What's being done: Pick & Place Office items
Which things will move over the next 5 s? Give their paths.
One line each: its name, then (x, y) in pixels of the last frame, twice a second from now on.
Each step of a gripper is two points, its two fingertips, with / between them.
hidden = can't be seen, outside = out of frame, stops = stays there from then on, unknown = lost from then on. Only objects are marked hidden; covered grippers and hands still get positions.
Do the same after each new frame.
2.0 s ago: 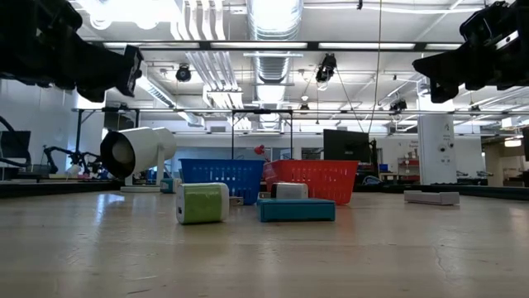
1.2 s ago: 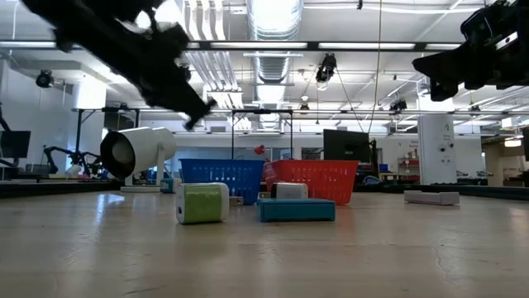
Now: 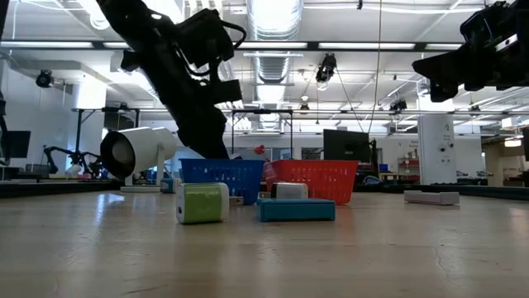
robot's left gripper: (228, 167)/(230, 171) (238, 147)/(241, 151) (237, 20)/(236, 16) (169, 24)/(169, 24) (159, 48)/(159, 48) (158, 73)/(158, 73) (158, 82)/(158, 82) stops
robot's right gripper: (414, 66)/(414, 66) (414, 66)/(414, 66) (414, 66)/(414, 66) (412, 72)/(412, 72) (412, 71)/(412, 71) (412, 71)/(412, 71) (412, 70)/(412, 70) (412, 71)/(412, 71) (412, 68)/(412, 68) (405, 80)/(405, 80) (395, 88)/(395, 88)

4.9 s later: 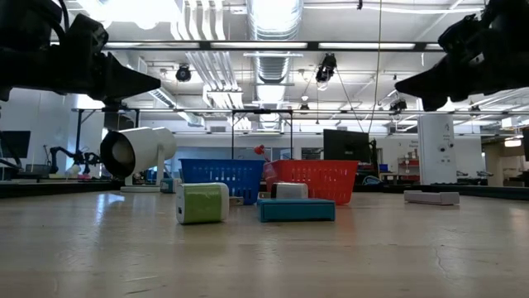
robot's right gripper: (396, 87)/(396, 87) (392, 91)/(392, 91) (382, 79)/(382, 79) (391, 72)/(391, 73) (434, 76)/(434, 76) (476, 100)/(476, 100) (527, 96)/(523, 98) outside outside outside outside

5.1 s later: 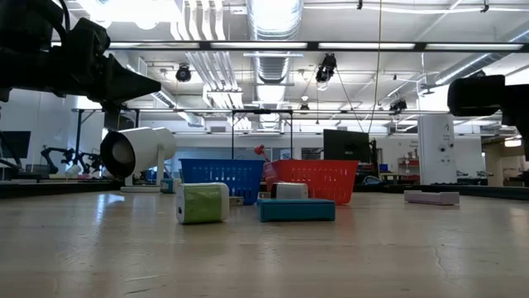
small white charger: hidden hidden hidden hidden (386, 40) (388, 45) (390, 53) (393, 61) (391, 66) (388, 69) (371, 84)
robot's right gripper: outside outside outside outside/(365, 2) (379, 29)/(372, 37) (389, 42)/(383, 49) (390, 58)/(385, 64) (392, 57)/(386, 63) (392, 57)/(386, 64) (388, 63)/(383, 70) (371, 75)/(367, 81)

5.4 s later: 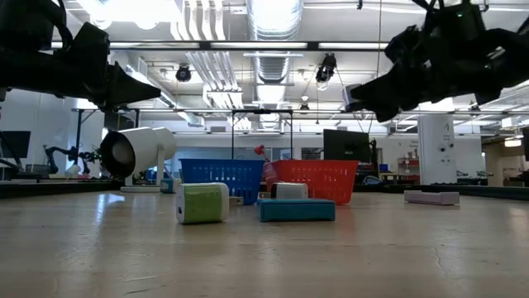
small white charger: (354, 98) (315, 116) (293, 154) hidden hidden hidden hidden hidden hidden hidden hidden
robot's right gripper: (351, 94)/(346, 100) (306, 116)/(303, 121) (297, 155)/(296, 155) (302, 160)/(300, 160) (321, 77)/(315, 85) outside/(413, 2) (430, 8)/(430, 8) (420, 29)/(420, 29) (414, 33)/(414, 33) (408, 41)/(408, 41) (402, 72)/(402, 72)

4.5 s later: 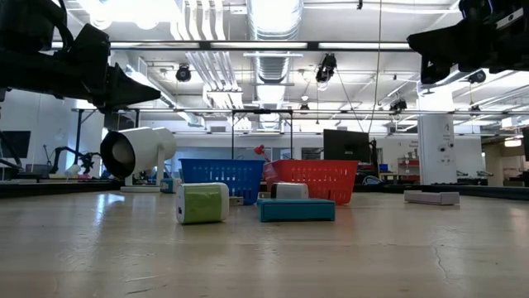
flat white rectangular box: (431, 198) (431, 198) (431, 198) (431, 198) (431, 198) (422, 169) (405, 120) (388, 71) (379, 52) (374, 45) (369, 2)
robot's left gripper: (159, 95)/(159, 95) (159, 94)/(159, 94) (159, 94)/(159, 94) (159, 95)/(159, 94) (159, 95)/(159, 95) (159, 94)/(159, 94) (159, 94)/(159, 93) (160, 72)/(160, 72) (163, 66)/(163, 66) (202, 48)/(202, 48) (263, 1)/(264, 7)
robot's right gripper: (408, 41)/(408, 41) (402, 72)/(402, 72) (415, 126)/(415, 127) (422, 161)/(419, 161) (430, 181)/(432, 182) (433, 210)/(432, 207) (405, 179)/(402, 181) (365, 24)/(354, 36) (377, 53)/(367, 62) (370, 34)/(361, 45) outside

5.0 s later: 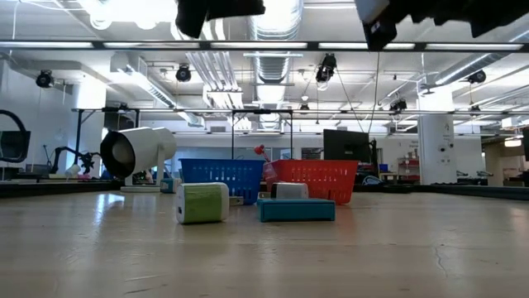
flat white rectangular box: (369, 2) hidden hidden hidden hidden hidden hidden hidden (107, 6) (106, 19) (109, 29)
robot's left gripper: (263, 1)/(264, 7) outside outside outside outside outside outside outside (133, 9)/outside (133, 32)/(108, 15) (135, 39)/(113, 22)
robot's right gripper: outside outside outside outside outside outside outside (379, 41)/(369, 46) (394, 48)/(392, 49) (416, 45)/(416, 45) (415, 51)/(415, 51)

